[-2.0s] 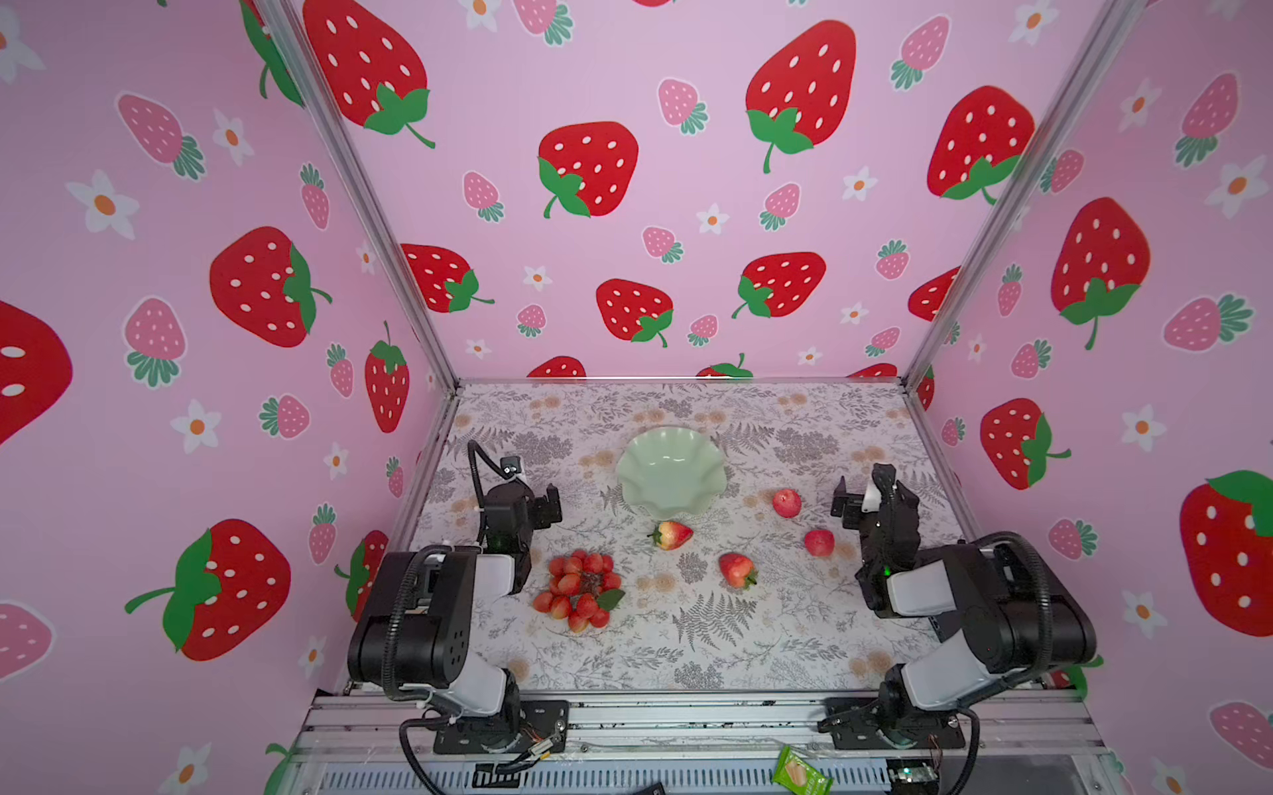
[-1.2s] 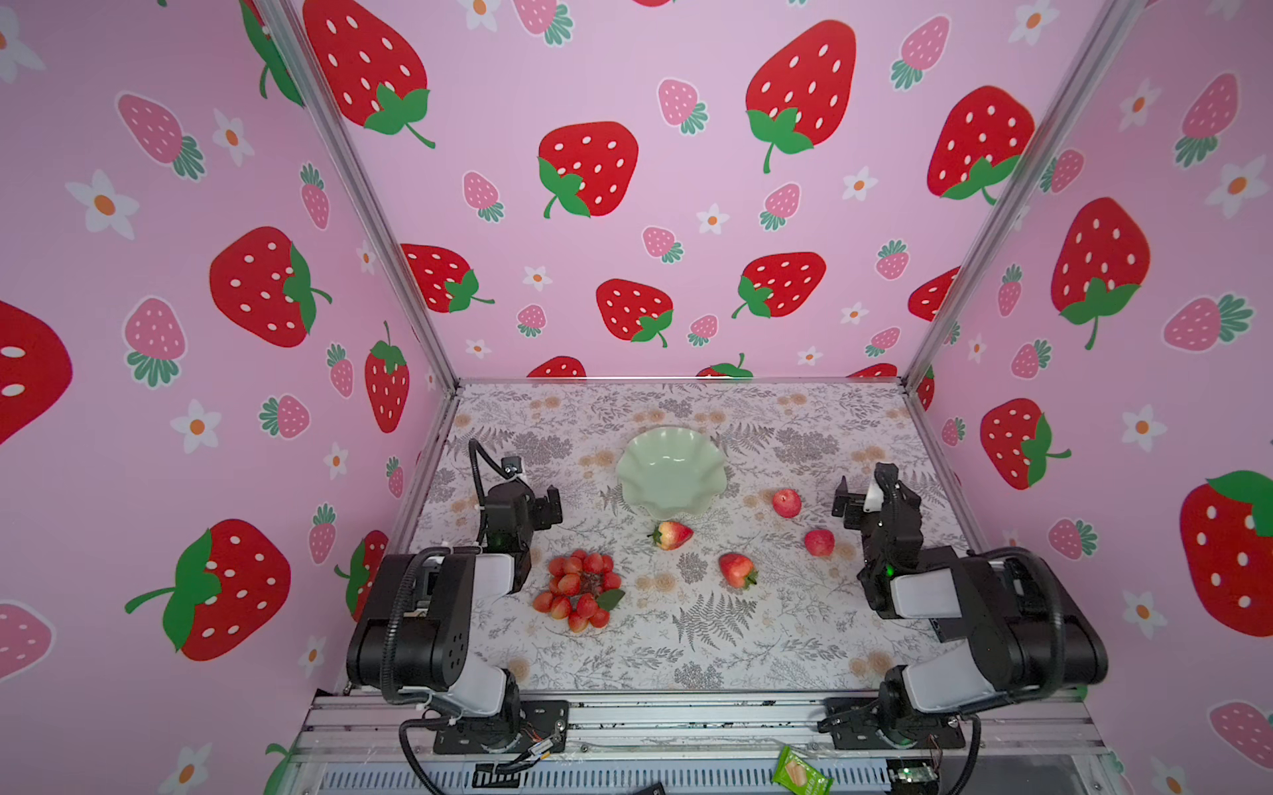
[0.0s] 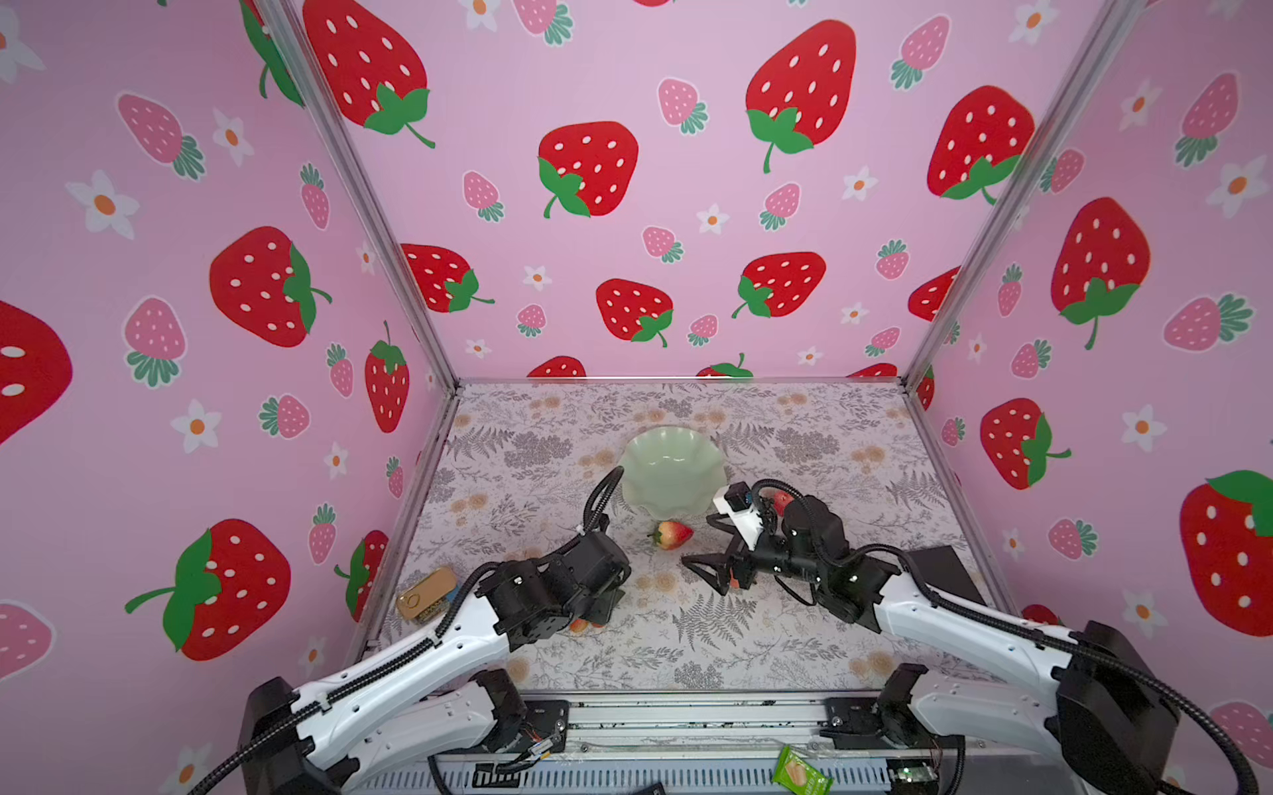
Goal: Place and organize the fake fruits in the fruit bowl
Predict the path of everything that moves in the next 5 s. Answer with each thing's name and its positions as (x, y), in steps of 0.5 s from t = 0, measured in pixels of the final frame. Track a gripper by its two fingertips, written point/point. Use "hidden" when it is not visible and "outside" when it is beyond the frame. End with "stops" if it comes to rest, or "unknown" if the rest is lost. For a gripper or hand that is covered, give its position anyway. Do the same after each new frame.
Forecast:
bunch of red grapes: (579, 590) (579, 590) (579, 590) (591, 566) (648, 491) (675, 468) (676, 477) stops
robot's left gripper: (580, 578)/(611, 587) (587, 574)/(608, 579) (596, 580)/(603, 582) (599, 542)/(602, 543) (663, 440)/(666, 441) (686, 441)/(689, 442) (681, 441)/(694, 448) (644, 494)/(676, 519) (658, 528)/(689, 556) (653, 526)/(686, 555) (670, 531)/(695, 555)
robot's right gripper: (684, 560)/(706, 525) (684, 562)/(706, 525) (684, 562)/(706, 524) (697, 529)/(726, 499) (730, 492)/(764, 475) (738, 491)/(774, 475) (740, 493)/(776, 477) (732, 522)/(763, 502) stops

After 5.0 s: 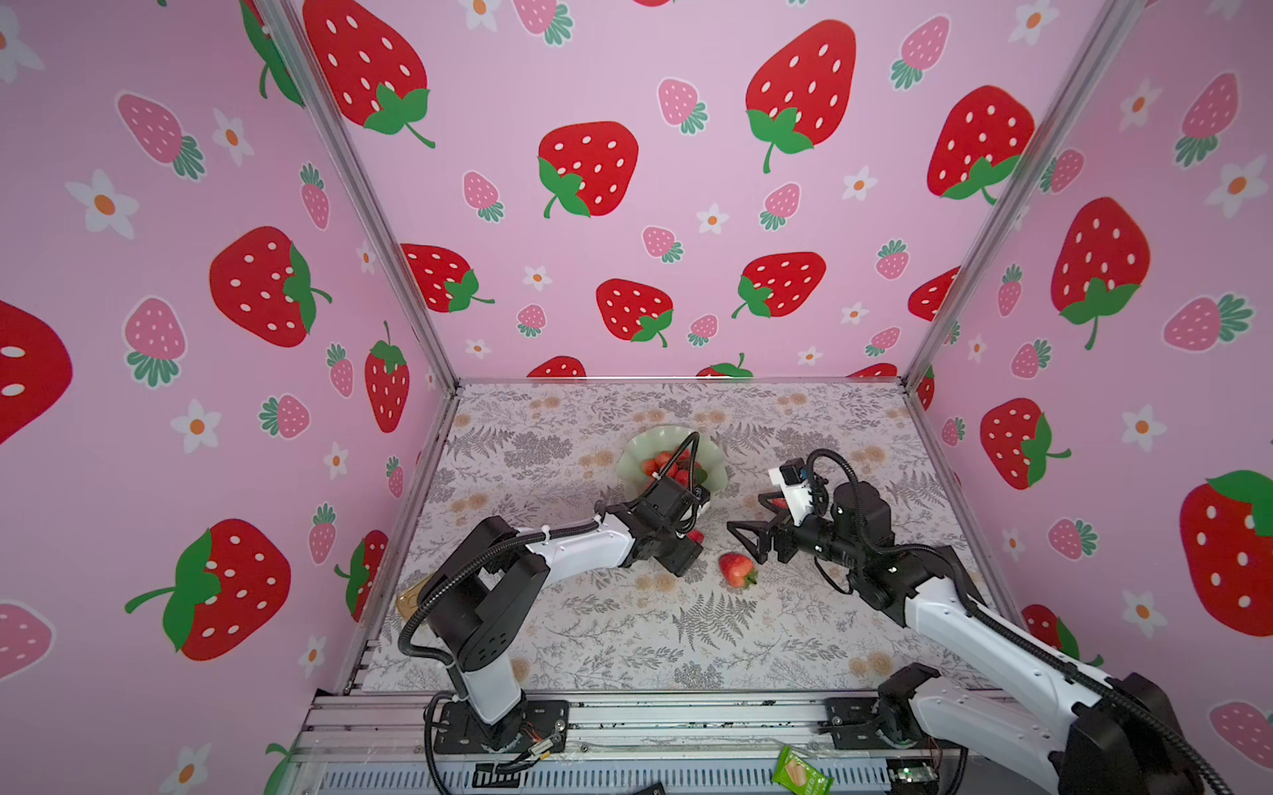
red and yellow strawberry: (682, 537) (690, 535) (655, 486) hidden hidden hidden (639, 469) stops
red strawberry: (738, 570) (738, 570) (738, 570) (738, 570) (738, 570) (738, 570) (738, 570) (734, 557) (724, 533) (679, 478) (652, 427)
robot's left gripper: (670, 531)/(695, 555) (680, 538)/(695, 553) (646, 477)/(665, 487) (631, 475)/(648, 484) (632, 476)/(649, 485) (626, 460)/(655, 475) (636, 538)/(675, 571) (617, 541)/(660, 572) (589, 523)/(638, 547) (578, 501)/(628, 519) (580, 496)/(629, 511)
robot's right gripper: (729, 524)/(757, 502) (729, 522)/(758, 501) (727, 525)/(759, 509) (725, 519)/(755, 501) (726, 521)/(757, 504) (734, 552)/(770, 539) (725, 575)/(759, 560) (733, 574)/(755, 566) (717, 544)/(736, 534) (672, 490)/(690, 481) (648, 435)/(665, 421)

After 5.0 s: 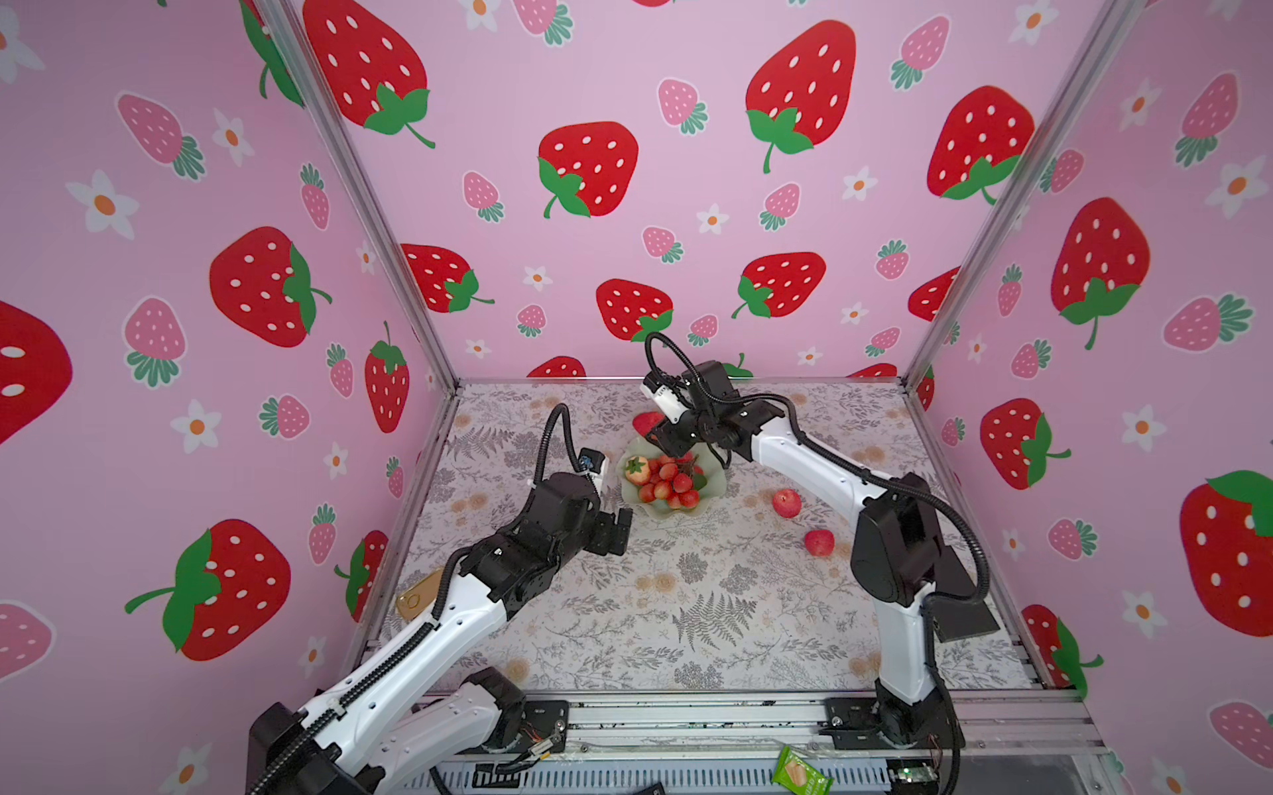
small red apple: (786, 503) (786, 503) (786, 503) (786, 503) (786, 503) (786, 503) (786, 503) hidden hidden (716, 437) (711, 448)
robot's left gripper: (580, 496)/(629, 511) (574, 496)/(625, 510) (574, 497)/(625, 509) (573, 496)/(624, 508) (587, 496)/(635, 511) (648, 510)/(685, 541) (657, 507)/(695, 539) (655, 507)/(694, 538) (635, 493)/(677, 523) (630, 491)/(674, 519) (622, 489)/(667, 517)
robot's right gripper: (648, 435)/(665, 421) (672, 429)/(675, 405) (668, 443)/(663, 419) (668, 435)/(659, 408) (666, 397)/(674, 360) (774, 448)/(816, 436) (777, 494)/(816, 485) (774, 506)/(806, 499) (774, 503)/(796, 497) (715, 446)/(733, 437) (701, 460)/(718, 451)

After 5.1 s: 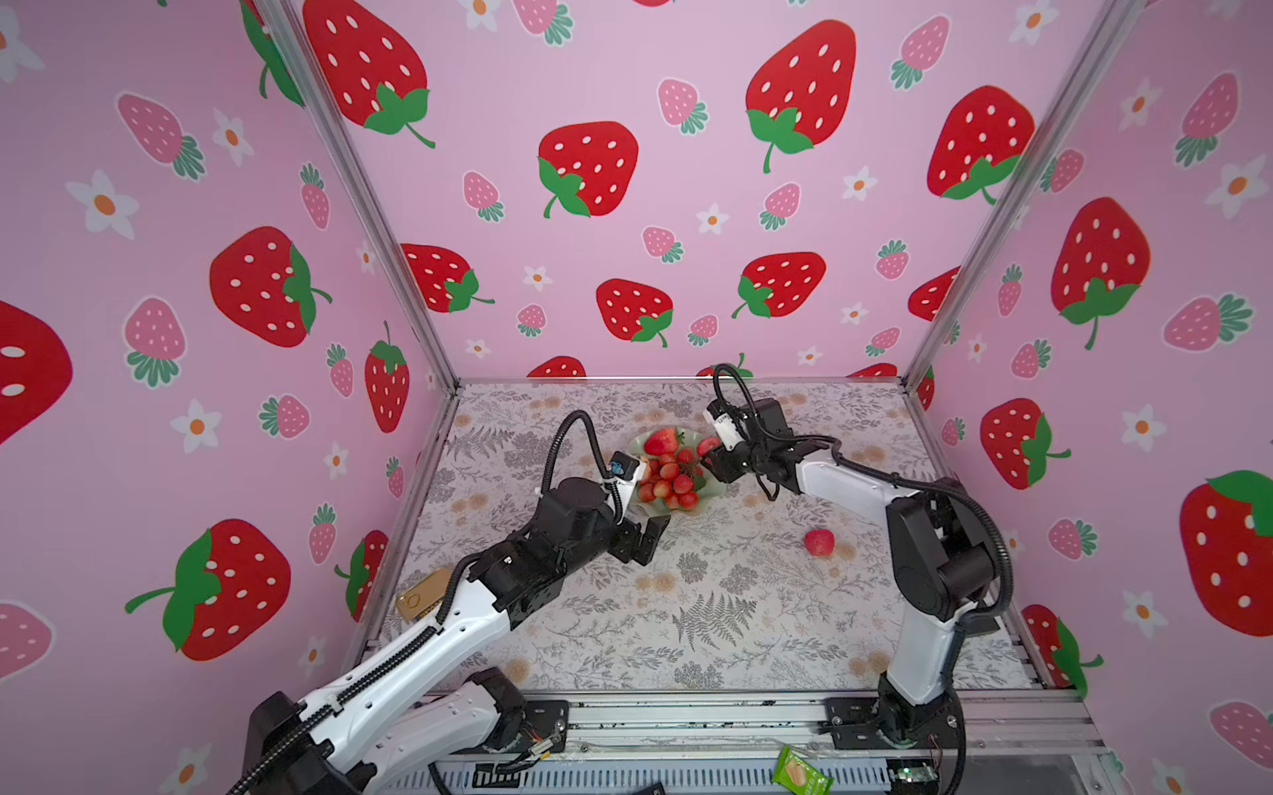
small pinkish-red apple: (818, 541) (818, 541) (818, 541) (818, 541) (818, 541) hidden hidden (718, 501) (661, 494) stops
robot's left gripper: (622, 489)/(667, 517) (619, 493)/(664, 521) (619, 496)/(663, 523) (641, 506)/(681, 540) (682, 528)/(714, 569) (680, 522)/(713, 563) (666, 509)/(703, 549) (611, 500)/(656, 527) (586, 503)/(634, 524) stops
robot's right gripper: (700, 460)/(717, 451) (697, 465)/(714, 455) (696, 463)/(719, 450) (773, 456)/(803, 457) (803, 535)/(837, 542) (802, 540)/(834, 547) (799, 536)/(820, 539) (706, 507)/(721, 500) (655, 505)/(668, 494) stops

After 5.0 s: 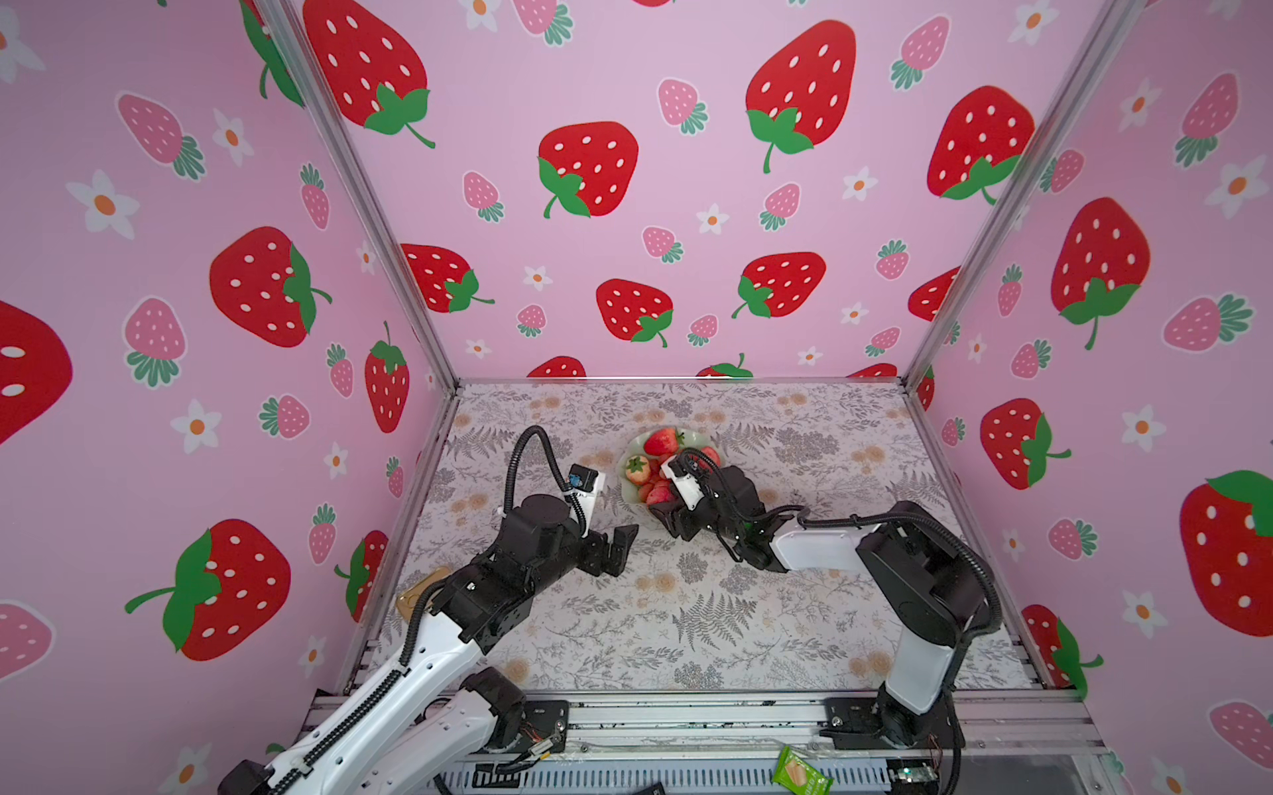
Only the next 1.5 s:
robot's left gripper: (587, 507)/(635, 527) (567, 499)/(617, 513) (481, 525)/(531, 516) (499, 507)/(546, 502)
robot's right gripper: (649, 508)/(668, 491) (678, 482)/(715, 456) (841, 493)/(890, 505) (836, 491)/(885, 493)

